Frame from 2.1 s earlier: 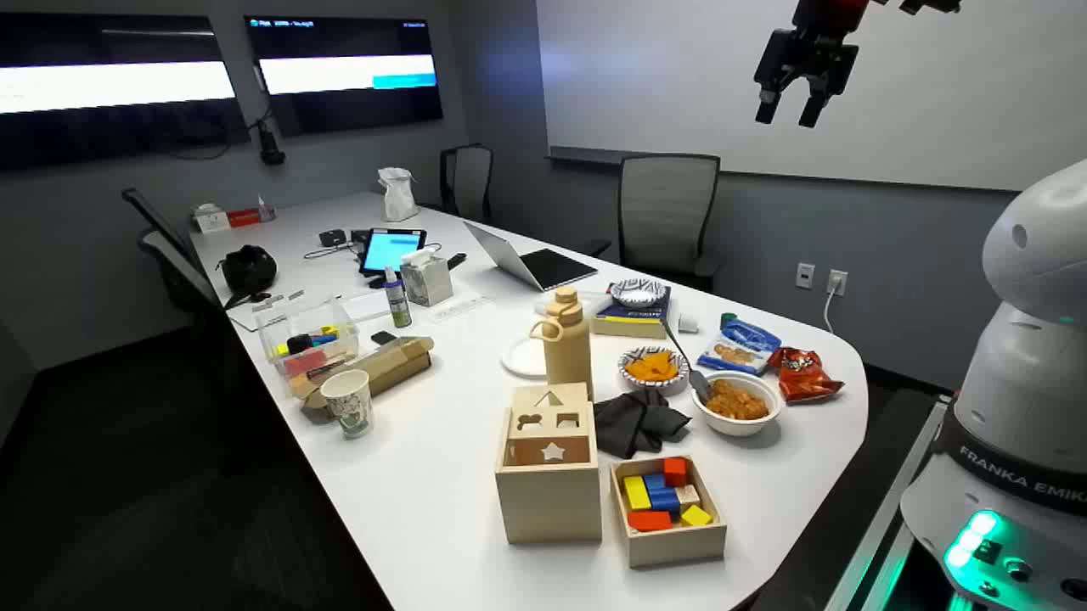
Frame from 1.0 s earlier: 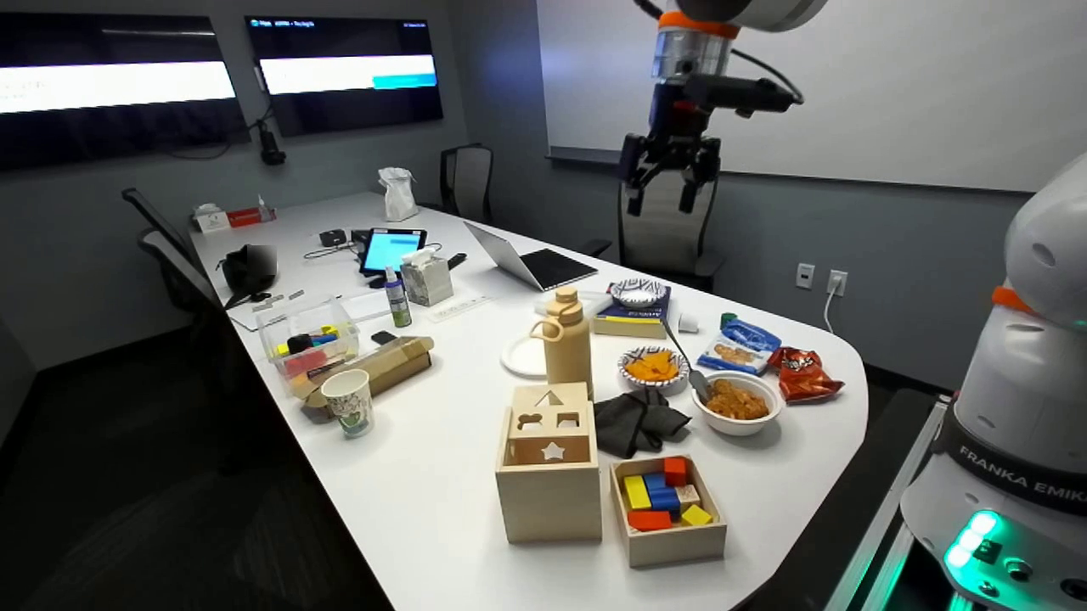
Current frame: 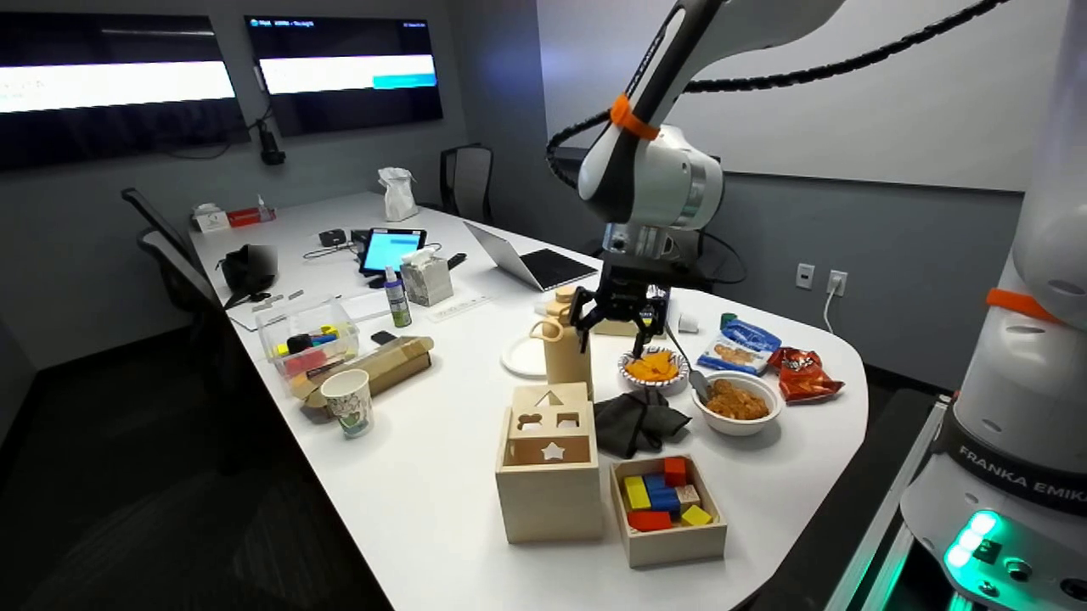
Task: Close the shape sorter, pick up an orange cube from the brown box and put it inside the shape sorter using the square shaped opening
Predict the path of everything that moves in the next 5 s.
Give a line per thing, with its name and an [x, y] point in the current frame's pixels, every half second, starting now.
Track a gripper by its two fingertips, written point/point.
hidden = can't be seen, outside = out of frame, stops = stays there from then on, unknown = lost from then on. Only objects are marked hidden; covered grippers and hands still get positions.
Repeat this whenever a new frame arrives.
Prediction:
gripper: [634, 356]/[584, 353] [627, 374]/[579, 367] [623, 384]/[576, 378] [616, 387]/[570, 381] [604, 381]/[557, 376] [606, 385]/[560, 381] [601, 383]/[556, 381] [595, 375]/[550, 375] [592, 372]/[548, 377] [587, 370]/[544, 379] [584, 378]/[541, 387]

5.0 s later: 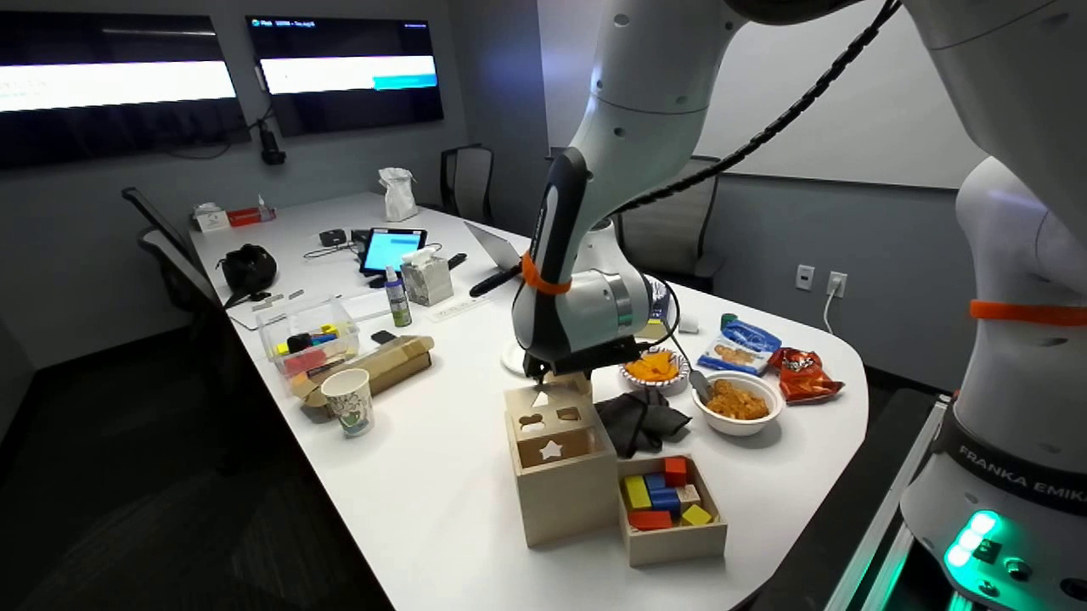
wooden lid with shape cutouts: [549, 411] [552, 422] [556, 434] stops
gripper: [584, 378]/[541, 387] [591, 387]/[547, 399] [594, 390]/[548, 405] [602, 395]/[554, 410] [600, 390]/[552, 403] [626, 384]/[576, 395] [681, 389]/[625, 394] [701, 414]/[641, 416] [700, 445]/[639, 442] [698, 465]/[639, 461] [690, 467]/[633, 464]

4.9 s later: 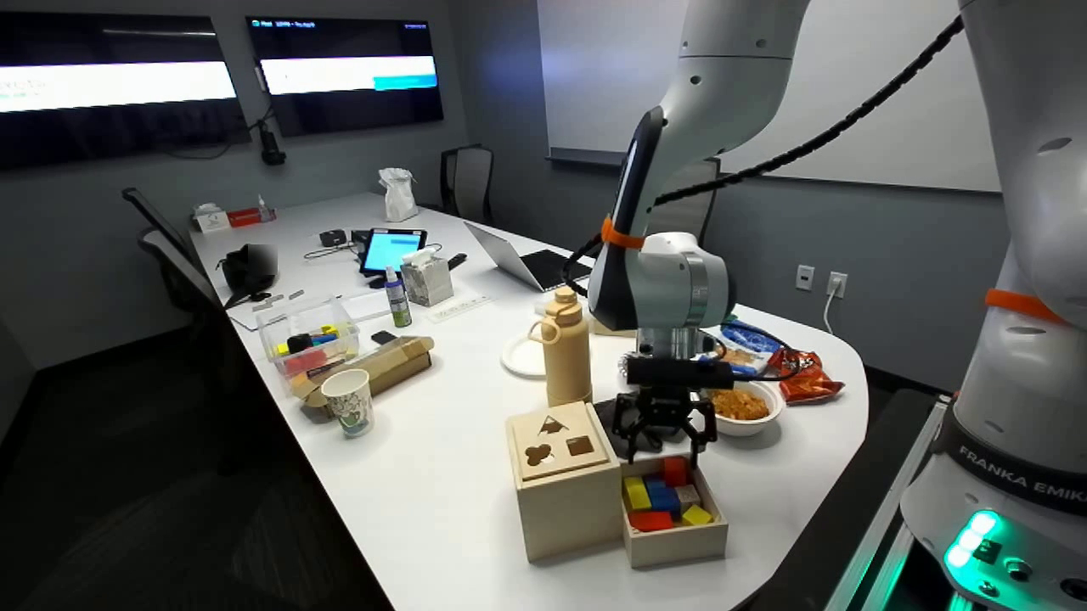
gripper: [691, 467]/[634, 463] [688, 468]/[632, 465] [686, 467]/[630, 465] [681, 465]/[628, 461] [684, 465]/[633, 465] [683, 467]/[639, 470] [682, 467]/[645, 471] [677, 469]/[657, 472] [680, 465]/[660, 470] [683, 435]/[663, 442] [691, 424]/[651, 438]

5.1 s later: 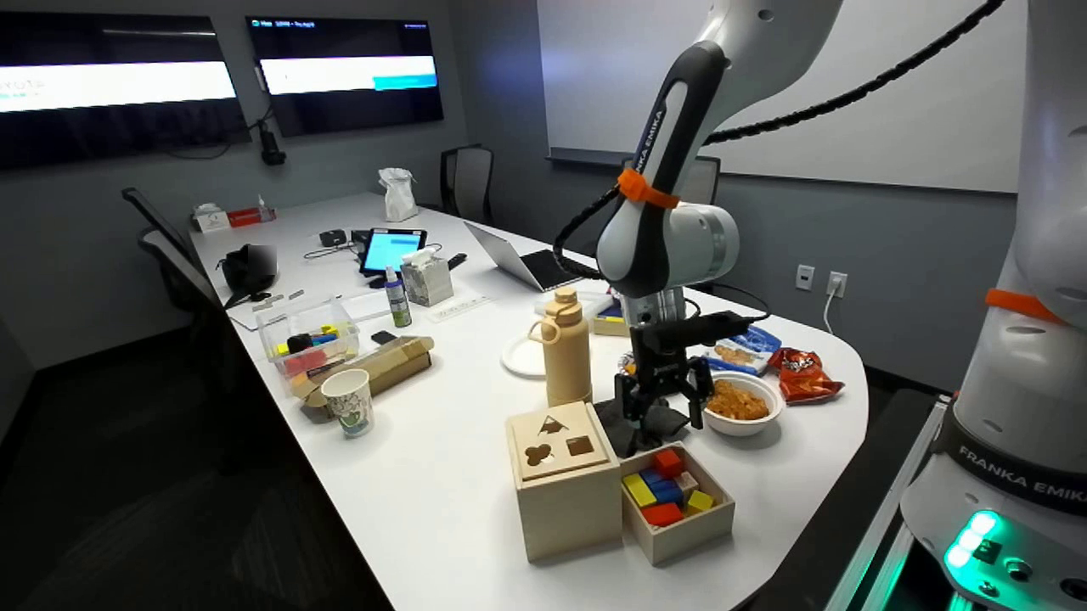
orange cube: [669, 463] [669, 463] [669, 463] [669, 463] [669, 463] [669, 463] [668, 464] [656, 468] [656, 465] [655, 447] [647, 425]
gripper: [695, 427]/[647, 443] [689, 448]/[637, 460] [689, 455]/[638, 466] [682, 454]/[632, 464] [679, 458]/[630, 468] [680, 462]/[630, 472] [678, 470]/[634, 479] [665, 476]/[645, 480] [664, 475]/[645, 478] [665, 455]/[646, 459] [659, 431]/[640, 437]

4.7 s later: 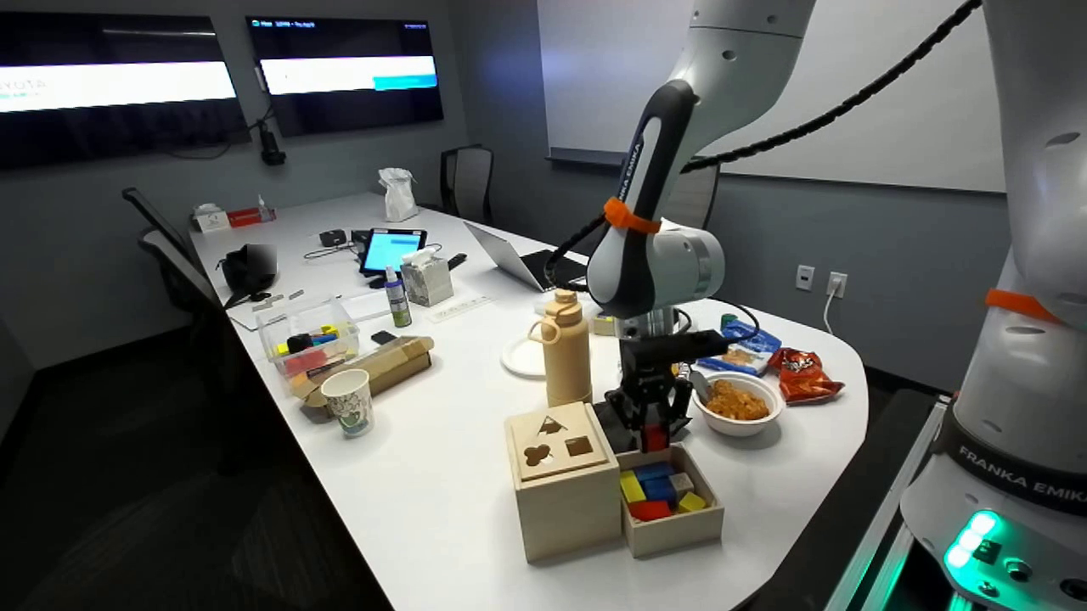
orange cube: [654, 438] [643, 418] [625, 401] [607, 406] [589, 419] [585, 425] [580, 431] [577, 436] stops
gripper: [664, 446]/[645, 450] [655, 424]/[634, 430] [638, 409]/[615, 415] [621, 413]/[599, 419] [604, 427]/[583, 433] [596, 434]/[575, 440] [594, 435]/[573, 440] [591, 442]/[569, 449] stops

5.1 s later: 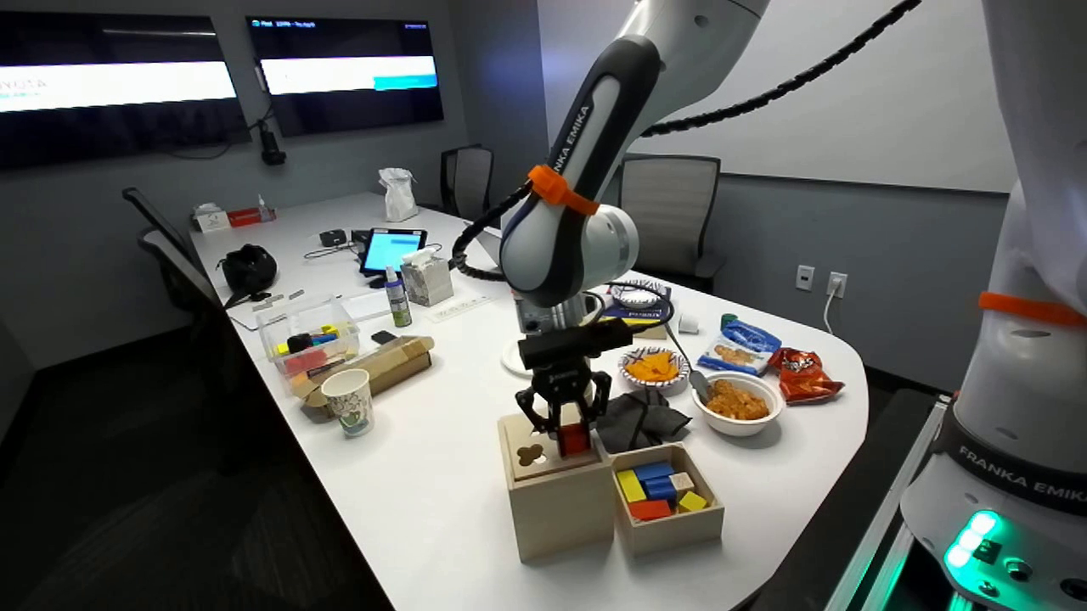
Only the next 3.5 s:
wooden shape sorter: [557, 484] [559, 484] [561, 484] [564, 485] [565, 485] [578, 487] stops
wooden lid with shape cutouts: [550, 443] [552, 443] [555, 443] [557, 445] [559, 445] [571, 445] stops
gripper: [587, 445]/[565, 452] [587, 444]/[566, 451] [588, 443]/[567, 451] [595, 444]/[574, 452] [596, 443]/[575, 452] [612, 441]/[563, 463] [613, 439]/[559, 463] [598, 419]/[543, 441]

